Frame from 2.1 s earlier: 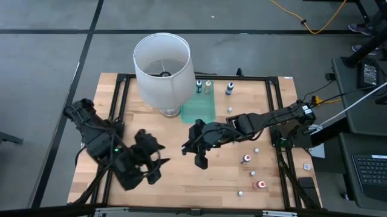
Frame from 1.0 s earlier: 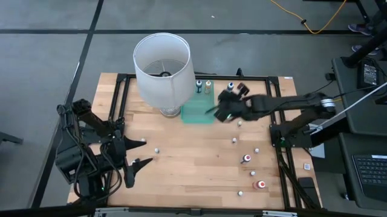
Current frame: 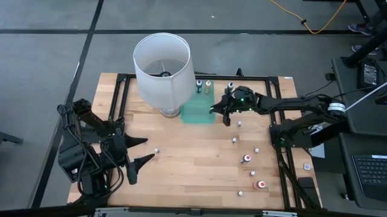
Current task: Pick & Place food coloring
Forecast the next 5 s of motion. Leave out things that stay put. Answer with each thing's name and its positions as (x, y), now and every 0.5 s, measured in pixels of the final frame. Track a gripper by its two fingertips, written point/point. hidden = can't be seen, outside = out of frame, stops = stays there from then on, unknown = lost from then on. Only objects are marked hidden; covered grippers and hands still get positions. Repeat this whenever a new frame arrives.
robot's left gripper: (148, 140)/(155, 154) (149, 140)/(155, 154) (148, 141)/(155, 155) (148, 142)/(155, 155) (148, 142)/(155, 155) (149, 138)/(156, 151) (141, 151)/(149, 161) (133, 164)/(142, 172) (146, 166)/(157, 171) (149, 161)/(158, 167) (150, 156)/(160, 162)
robot's right gripper: (211, 109)/(211, 108) (206, 114)/(206, 113) (206, 117)/(206, 116) (207, 118)/(207, 115) (206, 118)/(206, 114) (198, 116)/(198, 113) (190, 132)/(189, 128) (189, 153)/(189, 148) (195, 165)/(194, 160) (196, 167)/(195, 162) (195, 171)/(194, 166)

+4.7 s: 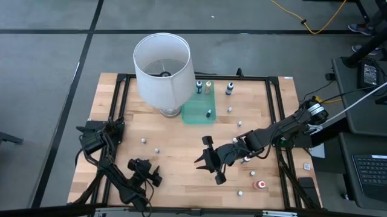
small blue food coloring bottle: (157, 151) (157, 151) (157, 151) (157, 151) (161, 157) (168, 171) (170, 183) (170, 179) (169, 165) (174, 157) (179, 153)
robot's left gripper: (150, 160)/(159, 165) (151, 154)/(160, 160) (153, 147)/(162, 153) (155, 148)/(163, 152) (162, 154)/(164, 155) (169, 170)/(171, 171) (171, 183)/(173, 185) (172, 180)/(174, 182) (169, 164)/(170, 167) (175, 156)/(175, 159) (181, 152)/(181, 155)
robot's right gripper: (196, 168)/(195, 163) (195, 171)/(194, 167) (195, 171)/(194, 167) (195, 172)/(194, 167) (200, 181)/(198, 177) (202, 193)/(198, 189) (198, 187)/(193, 182) (196, 163)/(193, 157) (193, 142)/(192, 129) (194, 135)/(193, 125) (186, 147)/(185, 138)

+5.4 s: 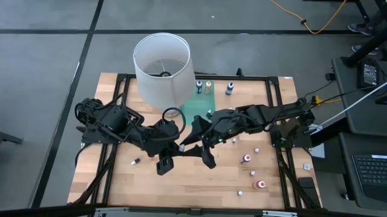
small blue food coloring bottle: (181, 149) (180, 149) (180, 150) (180, 148) (192, 124) (208, 95) (216, 75) (214, 70) hidden hidden (229, 68)
robot's left gripper: (181, 151)/(182, 153) (181, 151)/(182, 153) (181, 148)/(182, 155) (167, 140)/(171, 155) (150, 133)/(154, 150) (146, 134)/(150, 151) (146, 132)/(150, 147) (146, 129)/(150, 145) (146, 129)/(150, 145) (145, 127)/(150, 142) (145, 125)/(150, 141)
robot's right gripper: (182, 154)/(181, 145) (182, 152)/(181, 149) (182, 153)/(182, 151) (181, 148)/(181, 146) (196, 128)/(197, 126) (213, 95)/(215, 94) (217, 72)/(218, 70) (209, 74)/(209, 72) (204, 75)/(204, 73) (207, 72)/(207, 71) (224, 68)/(224, 67)

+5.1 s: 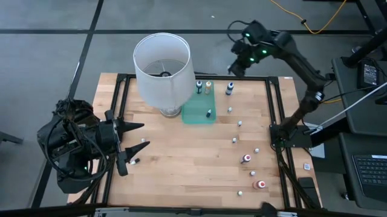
small blue food coloring bottle: (229, 68) (227, 80) (226, 92) (211, 104) (205, 111) (203, 116) (203, 116) hidden hidden hidden (204, 117)
robot's left gripper: (145, 125)/(150, 141) (145, 126)/(150, 142) (145, 126)/(150, 143) (145, 127)/(150, 143) (145, 127)/(150, 144) (145, 128)/(150, 144) (145, 128)/(150, 144) (146, 129)/(150, 145) (146, 131)/(150, 147) (143, 132)/(147, 149) (138, 136)/(141, 149)
robot's right gripper: (229, 70)/(230, 68) (245, 80)/(246, 79) (226, 92)/(227, 90) (211, 105)/(211, 103) (204, 113)/(205, 111) (203, 117)/(203, 115) (203, 117)/(203, 115) (204, 117)/(205, 115) (202, 115)/(202, 112) (200, 114)/(201, 111) (205, 122)/(206, 118)

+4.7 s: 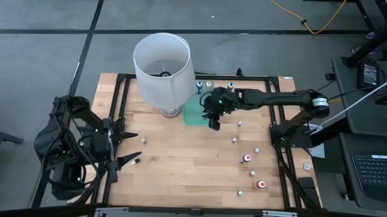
robot's left gripper: (139, 135)/(142, 151) (137, 142)/(142, 151) (129, 149)/(138, 154) (134, 155)/(141, 162) (137, 149)/(144, 156) (139, 143)/(147, 149) (140, 138)/(148, 143) (140, 137)/(148, 142) (141, 137)/(148, 141) (145, 144)/(148, 146) (147, 150)/(148, 151)
robot's right gripper: (203, 117)/(203, 113) (206, 130)/(207, 125) (205, 130)/(206, 126) (204, 129)/(206, 124) (204, 129)/(206, 124) (205, 129)/(206, 124) (205, 129)/(206, 124) (205, 128)/(206, 123) (205, 127)/(206, 122) (203, 132)/(204, 127) (201, 137)/(202, 133)

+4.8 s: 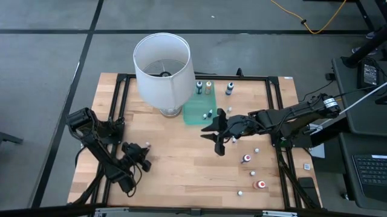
small white-capped food coloring bottle: (148, 145) (148, 145) (148, 145) (148, 145) (150, 146) (152, 151) (156, 161) (160, 163) (162, 163) (163, 162) (164, 160)
robot's left gripper: (148, 148)/(150, 149) (146, 149)/(148, 151) (147, 143)/(152, 146) (148, 143)/(153, 145) (150, 143)/(152, 145) (156, 151)/(158, 152) (161, 162)/(162, 164) (164, 165)/(164, 168) (166, 165)/(165, 168) (167, 163)/(166, 166) (167, 162)/(167, 165)
robot's right gripper: (201, 136)/(201, 131) (201, 136)/(201, 131) (201, 124)/(202, 120) (201, 125)/(202, 120) (201, 125)/(202, 120) (199, 135)/(199, 131) (201, 153)/(198, 149) (191, 148)/(187, 139) (165, 160)/(164, 152) (164, 168)/(165, 159) (163, 163)/(164, 154)

